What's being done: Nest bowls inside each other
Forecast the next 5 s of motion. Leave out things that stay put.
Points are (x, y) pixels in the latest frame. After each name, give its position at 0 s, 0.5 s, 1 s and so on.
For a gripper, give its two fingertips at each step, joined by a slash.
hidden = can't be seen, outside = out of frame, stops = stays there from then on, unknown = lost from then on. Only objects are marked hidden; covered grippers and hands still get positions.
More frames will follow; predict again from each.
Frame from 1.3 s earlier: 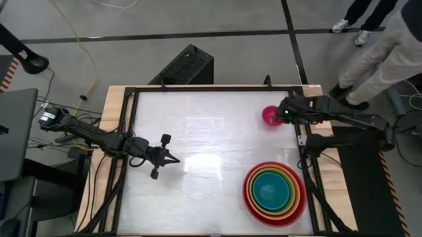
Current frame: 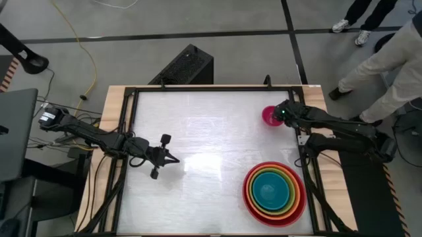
small pink bowl: (272, 116) (266, 115) (252, 128) (258, 169) (269, 191) stops
robot's left gripper: (180, 161)/(180, 161) (180, 161)/(180, 161) (180, 161)/(180, 161) (180, 161)/(180, 161) (180, 161)/(180, 161) (180, 162)/(180, 162) (179, 161)/(179, 161) (180, 160)/(180, 160) (170, 151)/(170, 151) (163, 142)/(163, 142) (167, 141)/(167, 141)
robot's right gripper: (278, 116)/(287, 120) (274, 116)/(276, 117) (256, 111)/(256, 111) (259, 169)/(260, 169) (277, 188)/(277, 188) (280, 183)/(281, 183) (282, 185)/(287, 183) (261, 166)/(265, 164) (228, 132)/(229, 132) (219, 113)/(219, 113) (230, 109)/(230, 109)

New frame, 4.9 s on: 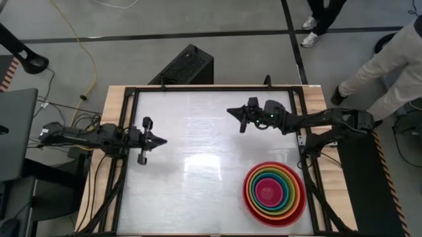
robot's right gripper: (227, 110)/(227, 110) (236, 110)/(236, 110) (246, 115)/(246, 115) (252, 117)/(252, 117) (253, 120)/(253, 120) (254, 124)/(254, 124) (257, 126)/(257, 125) stops

